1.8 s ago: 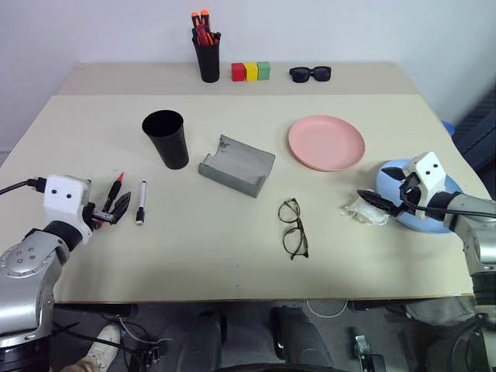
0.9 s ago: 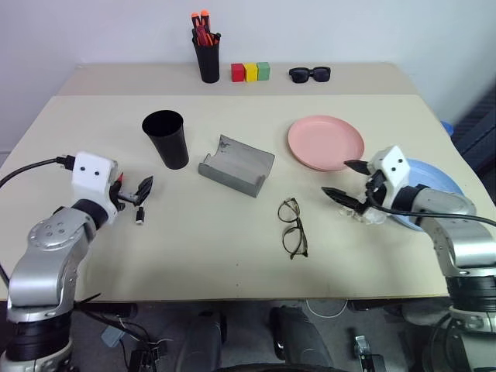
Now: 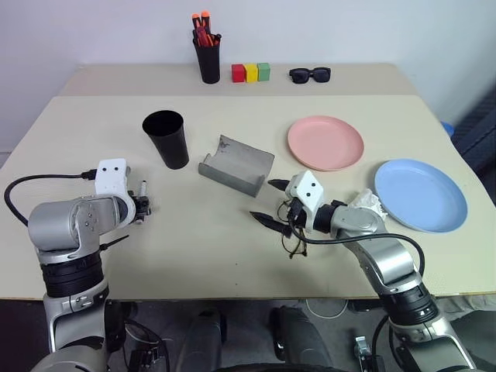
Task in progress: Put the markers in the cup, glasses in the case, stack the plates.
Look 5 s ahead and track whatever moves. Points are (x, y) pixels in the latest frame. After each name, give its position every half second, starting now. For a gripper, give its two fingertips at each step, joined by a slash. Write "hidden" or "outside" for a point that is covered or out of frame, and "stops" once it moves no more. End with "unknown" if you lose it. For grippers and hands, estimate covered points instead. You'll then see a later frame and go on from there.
white marker with black cap: (142, 203) (82, 124) (116, 100) (141, 87) (172, 142) hidden hidden hidden hidden hidden (172, 142)
red and black marker: hidden (109, 200) (109, 200) (109, 200) (109, 200) (109, 200) (109, 200) (112, 195) (117, 78) (136, 67) hidden
left gripper: (145, 202)/(137, 201) (87, 124)/(79, 126) (121, 101)/(113, 102) (146, 87)/(138, 88) (156, 94)/(122, 98) (78, 135)/(43, 140) (124, 192)/(91, 191) (115, 194)/(108, 194) (123, 85)/(115, 86) (143, 76)/(135, 78) (159, 81)/(126, 83)
right gripper: (250, 212)/(267, 181) (247, 207)/(265, 177) (238, 182)/(262, 157) (230, 162)/(258, 140) (229, 162)/(258, 140) (230, 167)/(258, 145) (226, 172)/(253, 149) (229, 180)/(253, 152) (227, 168)/(255, 144) (230, 160)/(259, 139) (231, 159)/(260, 139)

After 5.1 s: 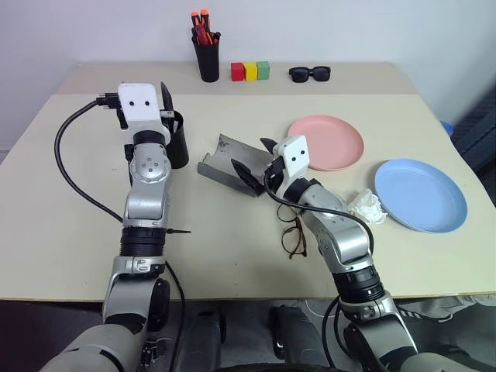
gray glasses case: (236, 166) (236, 166) (236, 166) (237, 167) (239, 174) (225, 193) (219, 200) stops
thin-framed eyeglasses: (293, 229) (293, 229) (293, 229) (293, 229) (293, 229) (293, 229) (293, 228) (292, 225) (291, 222) (291, 222) (293, 215)
left gripper: (162, 81)/(122, 83) (239, 116)/(202, 105) (237, 165)/(220, 143) (236, 194)/(232, 174) (244, 196)/(239, 187) (234, 213)/(231, 194) (230, 217)/(224, 193) (224, 224)/(215, 199) (220, 229)/(209, 205) (220, 231)/(209, 207) (220, 232)/(208, 209)
right gripper: (231, 159)/(260, 139) (250, 174)/(276, 150) (278, 209)/(299, 181) (294, 229)/(313, 198) (290, 228)/(306, 196) (293, 225)/(312, 200) (294, 224)/(311, 210) (292, 223)/(301, 216) (290, 221)/(293, 218) (289, 218)/(291, 216) (294, 212)/(295, 210)

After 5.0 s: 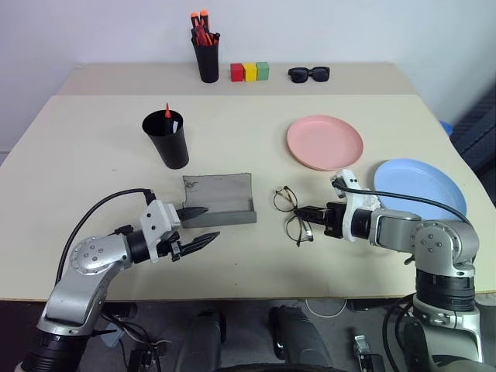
gray glasses case: (219, 200) (219, 200) (219, 200) (219, 200) (219, 200) (219, 200) (220, 207) (220, 214) stops
thin-framed eyeglasses: (293, 215) (243, 184) (223, 201) (214, 208) (214, 208) (214, 208) hidden hidden hidden hidden hidden
pink plate: (326, 143) (326, 143) (326, 143) (326, 143) (326, 143) (326, 143) (325, 141) (323, 140) (350, 145) (402, 177) (426, 193)
left gripper: (220, 232)/(208, 209) (174, 220)/(157, 205) (176, 221)/(157, 206) (175, 198)/(160, 188) (211, 160)/(207, 157) (217, 170)/(214, 167) (220, 187)/(217, 184) (223, 203)/(221, 201) (234, 209)/(232, 206) (257, 207)/(254, 205) (267, 208)/(265, 205)
right gripper: (294, 212)/(295, 210) (245, 184)/(246, 181) (224, 199)/(224, 193) (212, 205)/(215, 172) (242, 214)/(256, 177) (262, 217)/(277, 182) (282, 194)/(293, 171) (301, 171)/(308, 159) (331, 173)/(335, 165) (383, 204)/(388, 195) (392, 221)/(401, 202)

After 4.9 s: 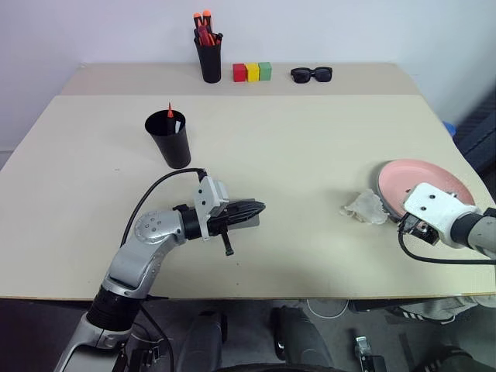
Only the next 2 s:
crumpled white tissue: (366, 207) (366, 207) (401, 176) (408, 185) hidden
left gripper: (265, 207)/(263, 204) (274, 214)/(273, 211) (279, 226)/(277, 222) (270, 215)/(268, 212) (188, 183)/(185, 181)
right gripper: (401, 221)/(408, 203) (352, 222)/(372, 198) (394, 188)/(404, 176) (402, 192)/(412, 180) (338, 177)/(356, 157)

